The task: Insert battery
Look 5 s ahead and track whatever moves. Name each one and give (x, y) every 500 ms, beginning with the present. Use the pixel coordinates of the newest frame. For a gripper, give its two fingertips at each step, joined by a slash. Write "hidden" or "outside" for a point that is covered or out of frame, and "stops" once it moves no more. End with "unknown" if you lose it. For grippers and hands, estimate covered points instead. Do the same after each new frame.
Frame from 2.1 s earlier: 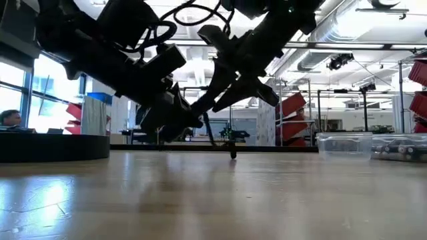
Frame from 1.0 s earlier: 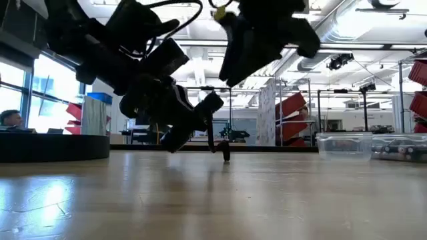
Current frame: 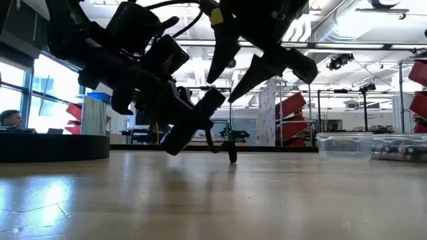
black flashlight with strap: (192, 123) (191, 123) (191, 124) (191, 124) (190, 127) (185, 127) (174, 120) (169, 112) (175, 106) (192, 109) (199, 112)
left gripper: (211, 126)/(204, 118) (211, 126)/(204, 118) (211, 126)/(204, 118) (211, 126)/(204, 119) (210, 129)/(203, 121) (207, 128)/(198, 120) (201, 121)/(190, 113) (192, 111)/(182, 104) (194, 108)/(185, 100) (211, 112)/(204, 103) (219, 114)/(212, 104)
right gripper: (209, 83)/(230, 102) (212, 91)/(225, 105) (209, 91)/(223, 105) (206, 91)/(221, 105) (206, 95)/(219, 108) (203, 99)/(212, 110) (193, 100)/(200, 108) (187, 91)/(195, 97) (196, 76)/(204, 83) (209, 63)/(225, 71) (213, 63)/(233, 72)

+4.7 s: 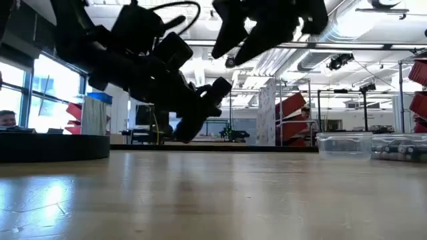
black flashlight with strap: (202, 111) (197, 113) (193, 115) (193, 118) (195, 122) (180, 123) (187, 132) (189, 134) (187, 133) (186, 133) (183, 125)
left gripper: (220, 113)/(214, 103) (218, 115)/(211, 105) (216, 116)/(208, 106) (216, 118)/(207, 108) (216, 122)/(209, 112) (199, 128)/(194, 116) (204, 135)/(198, 124) (206, 136)/(200, 126) (207, 135)/(199, 126) (207, 135)/(198, 125) (201, 128)/(191, 119)
right gripper: (215, 57)/(236, 65) (211, 67)/(231, 76) (207, 78)/(226, 88) (207, 89)/(220, 99) (212, 99)/(217, 106) (212, 106)/(220, 110) (218, 106)/(227, 111) (215, 105)/(225, 113) (209, 105)/(221, 115) (203, 104)/(217, 118) (194, 101)/(205, 111)

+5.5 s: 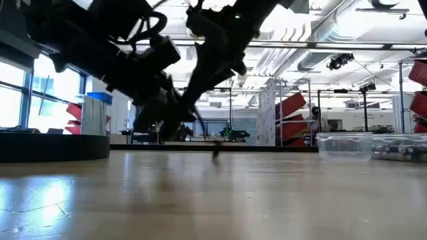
black flashlight with strap: (179, 115) (173, 110) (189, 118) (189, 121) (186, 117) (184, 117) (185, 121) (188, 123) (177, 113) (181, 111) (185, 124)
left gripper: (195, 119)/(183, 110) (190, 112)/(182, 104) (206, 122)/(198, 113) (210, 123)/(200, 114) (209, 119)/(198, 110) (209, 118)/(197, 110) (209, 122)/(198, 113) (208, 124)/(200, 116) (196, 117)/(187, 109) (197, 117)/(189, 109) (204, 129)/(197, 119)
right gripper: (185, 97)/(191, 103) (183, 83)/(189, 86) (204, 77)/(214, 80) (207, 78)/(230, 87) (193, 78)/(222, 92) (187, 81)/(213, 95) (190, 85)/(208, 95) (195, 97)/(204, 105) (188, 96)/(193, 101) (190, 87)/(197, 91) (199, 78)/(207, 83)

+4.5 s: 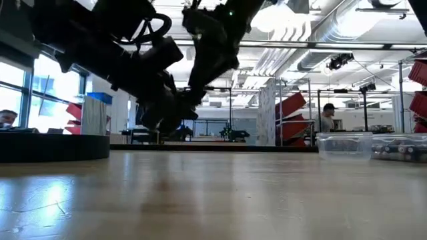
black flashlight with strap: (181, 111) (185, 124) (182, 123) (183, 125) (183, 127) (183, 129) (183, 129) (183, 129) (189, 131) (191, 124) (184, 103)
left gripper: (197, 117)/(189, 109) (204, 129)/(197, 119) (204, 126)/(195, 117) (204, 128)/(195, 119) (205, 131)/(196, 121) (206, 133)/(197, 123) (206, 133)/(197, 124) (206, 133)/(197, 124) (211, 133)/(203, 125) (210, 129)/(202, 119) (206, 103)/(193, 97)
right gripper: (190, 87)/(197, 91) (199, 78)/(207, 83) (213, 77)/(220, 82) (208, 77)/(218, 85) (203, 78)/(217, 88) (199, 78)/(215, 91) (198, 91)/(209, 104) (197, 105)/(203, 116) (202, 105)/(207, 115) (197, 100)/(207, 107) (186, 72)/(206, 85)

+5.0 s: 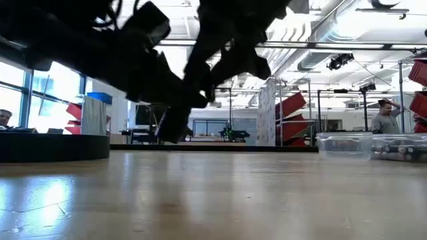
black flashlight with strap: (184, 103) (168, 101) (173, 92) (176, 100) (178, 113) (181, 125) (180, 125) (186, 124) (191, 123) (198, 123) (214, 128)
left gripper: (206, 103)/(193, 97) (191, 101)/(181, 94) (198, 90)/(186, 85) (197, 93)/(187, 88) (196, 100)/(187, 94) (194, 106)/(187, 101) (193, 108)/(186, 102) (206, 106)/(197, 102) (214, 107)/(205, 103) (223, 108)/(214, 105) (238, 127)/(228, 123)
right gripper: (186, 72)/(206, 85) (209, 42)/(221, 55) (196, 63)/(210, 74) (194, 69)/(206, 78) (194, 71)/(203, 78) (195, 73)/(201, 77) (197, 81)/(202, 84) (200, 63)/(204, 67) (202, 95)/(206, 100) (233, 109)/(237, 114) (253, 102)/(257, 106)

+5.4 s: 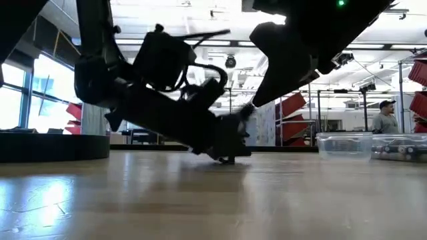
black flashlight with strap: (230, 133) (227, 145) (220, 152) stops
round black tray: (48, 147) (48, 147) (48, 147) (48, 147) (48, 147) (48, 147) (48, 147) (48, 147) (53, 148) (60, 149) (60, 149)
left gripper: (251, 154)/(240, 147) (239, 157)/(227, 151) (230, 158)/(216, 154) (225, 139)/(212, 135) (218, 107)/(207, 104) (189, 97)/(183, 94) (119, 113)/(116, 109) (65, 128)/(62, 125) (69, 135)/(63, 134) (71, 124)/(63, 123) (53, 125)/(49, 123)
right gripper: (253, 103)/(257, 107) (253, 103)/(258, 107) (254, 104)/(258, 108) (269, 97)/(273, 100) (294, 85)/(297, 87) (288, 78)/(291, 79) (231, 92)/(234, 95) (188, 112)/(191, 115) (178, 104)/(182, 108) (162, 111)/(167, 115) (148, 134)/(153, 138)

